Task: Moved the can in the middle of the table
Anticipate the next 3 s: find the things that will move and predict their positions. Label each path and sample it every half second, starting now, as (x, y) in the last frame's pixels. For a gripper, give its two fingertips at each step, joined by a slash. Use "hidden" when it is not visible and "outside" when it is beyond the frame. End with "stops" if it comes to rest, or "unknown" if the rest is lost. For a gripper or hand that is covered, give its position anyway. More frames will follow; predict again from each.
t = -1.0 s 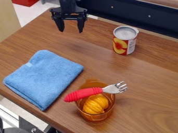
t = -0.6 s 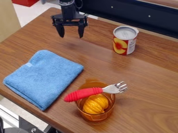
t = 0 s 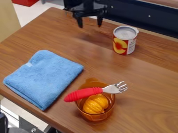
peach can: (125, 40) (125, 40) (125, 40) (121, 45) (117, 51) (114, 58) (116, 65)
black robot gripper: (81, 27)/(99, 27) (96, 26)/(115, 25) (114, 31)/(133, 30) (109, 39)/(130, 38) (105, 46)/(127, 45) (103, 51)/(125, 51) (105, 57)/(128, 58)

